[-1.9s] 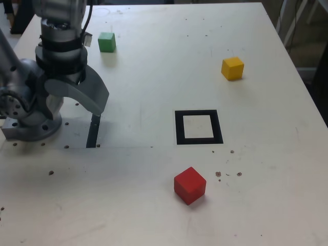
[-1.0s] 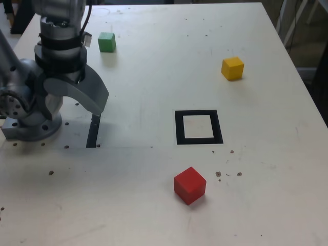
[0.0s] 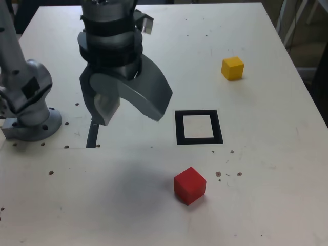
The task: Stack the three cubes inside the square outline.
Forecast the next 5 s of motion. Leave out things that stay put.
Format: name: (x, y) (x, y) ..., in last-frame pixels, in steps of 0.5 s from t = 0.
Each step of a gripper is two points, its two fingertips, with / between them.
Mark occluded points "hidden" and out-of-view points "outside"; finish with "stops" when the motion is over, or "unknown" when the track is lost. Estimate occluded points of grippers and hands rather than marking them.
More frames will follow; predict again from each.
red cube: (190, 186) (190, 186) (190, 186) (190, 186) (190, 186) hidden (175, 128) (178, 123) (183, 116) (189, 114) (195, 117)
gripper: (164, 129)/(111, 116) (190, 166)/(143, 133) (215, 200)/(177, 157) (203, 207)/(173, 167) (198, 203)/(179, 179) (188, 203)/(174, 185) (186, 175)/(174, 163) (176, 118)/(161, 113) (189, 122)/(174, 120) (193, 125)/(179, 123) (201, 130)/(185, 129)

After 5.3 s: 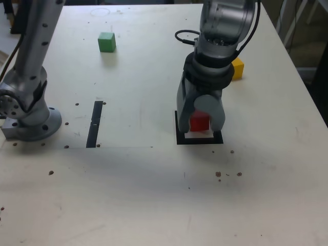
yellow cube: (233, 69) (233, 69) (233, 69) (233, 69) (233, 69) (233, 69) (233, 69) (233, 69) (232, 68) (231, 58) (216, 51)
gripper: (206, 129)/(190, 128) (217, 132)/(187, 128) (227, 130)/(184, 124) (231, 76)/(186, 71) (254, 50)/(211, 49) (256, 60)/(221, 63) (251, 70)/(222, 73) (247, 73)/(226, 76) (238, 75)/(225, 77) (234, 68)/(224, 70) (226, 51)/(214, 52)

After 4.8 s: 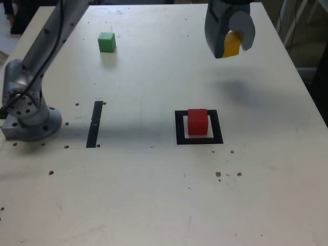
yellow cube: (229, 45) (197, 60) (193, 77) (195, 94) (197, 105) (198, 106) stops
gripper: (234, 53)/(223, 54) (202, 65)/(188, 64) (198, 98)/(183, 97) (198, 111)/(185, 111) (203, 112)/(190, 112) (207, 115)/(191, 115) (230, 116)/(190, 113) (224, 97)/(178, 95) (179, 35)/(136, 34) (136, 20)/(97, 14) (119, 29)/(83, 22)

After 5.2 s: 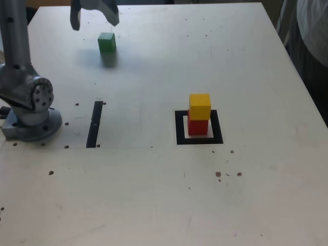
green cube: (107, 43) (107, 43) (107, 43) (107, 43) (109, 44) (130, 26) (155, 16) (192, 33) (199, 50) (200, 61) (200, 73)
gripper: (115, 32)/(80, 24) (122, 50)/(90, 43) (121, 53)/(99, 50) (116, 53)/(101, 50) (115, 53)/(105, 52) (132, 28)/(119, 26) (164, 27)/(151, 26) (196, 45)/(185, 44) (203, 62)/(192, 61) (196, 84)/(184, 83) (202, 96)/(189, 94)

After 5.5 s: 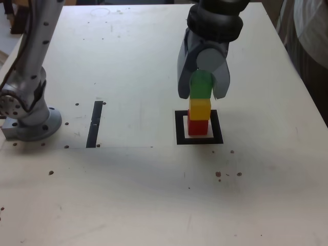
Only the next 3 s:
green cube: (201, 85) (201, 90) (201, 93) stops
gripper: (203, 97)/(191, 95) (204, 104)/(190, 101) (229, 109)/(188, 100) (232, 99)/(186, 90) (200, 57)/(146, 53) (141, 82)/(91, 70) (119, 104)/(72, 92)

